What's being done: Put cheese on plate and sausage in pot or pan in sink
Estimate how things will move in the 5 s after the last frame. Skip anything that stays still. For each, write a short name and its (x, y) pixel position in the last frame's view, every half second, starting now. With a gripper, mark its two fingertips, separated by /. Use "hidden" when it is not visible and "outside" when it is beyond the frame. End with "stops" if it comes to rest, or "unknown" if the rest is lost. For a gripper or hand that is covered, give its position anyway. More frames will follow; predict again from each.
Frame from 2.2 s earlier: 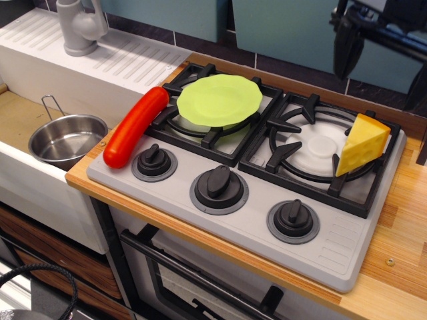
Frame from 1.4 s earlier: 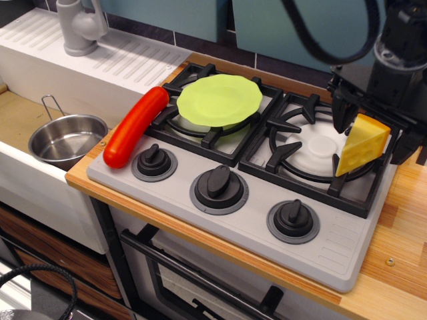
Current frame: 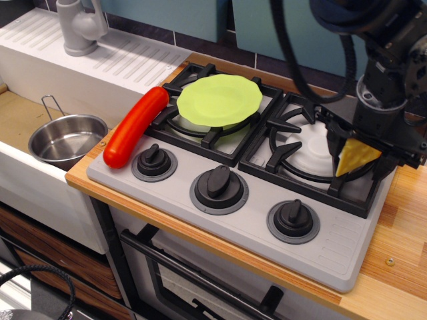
yellow cheese wedge: (364, 143) (369, 139) (371, 123) (362, 109) (312, 104) (269, 91) (250, 85) (232, 78) (225, 78) (233, 83) (231, 82)
black robot gripper: (336, 159)/(378, 179) (342, 161)/(368, 174) (343, 145)/(368, 159) (333, 131)/(357, 145) (280, 127)/(300, 138) (238, 112)/(256, 123) (223, 103)/(240, 114) (207, 94)/(223, 104) (201, 86)/(222, 102) (203, 81)/(236, 108) (192, 85)/(226, 113)

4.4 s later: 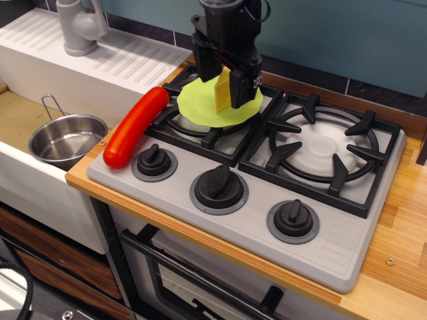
red sausage: (134, 126) (134, 126) (134, 126) (134, 126) (134, 126) (134, 126) (137, 125) (136, 125) (137, 125) (130, 128) (118, 129)
black robot gripper: (206, 81)/(238, 107) (194, 84)/(228, 112) (191, 85)/(225, 113) (156, 84)/(195, 116) (135, 88)/(174, 119) (113, 105)/(152, 130) (115, 128)/(155, 148) (118, 128)/(156, 147) (119, 129)/(156, 146) (122, 110)/(152, 124) (125, 111)/(141, 119)

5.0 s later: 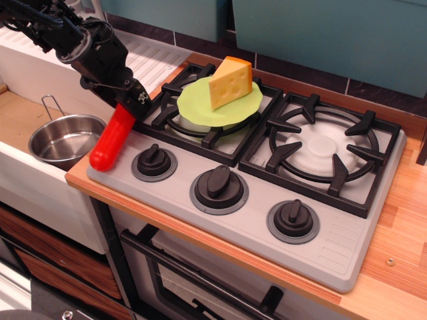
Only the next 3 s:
red sausage: (118, 129) (106, 126) (99, 118) (93, 101) (99, 93) (94, 105) (85, 126)
black robot gripper: (125, 111)/(141, 119) (124, 105)/(141, 115) (121, 96)/(139, 105) (117, 78)/(131, 87) (120, 73)/(132, 81) (115, 74)/(125, 84) (122, 91)/(139, 102)

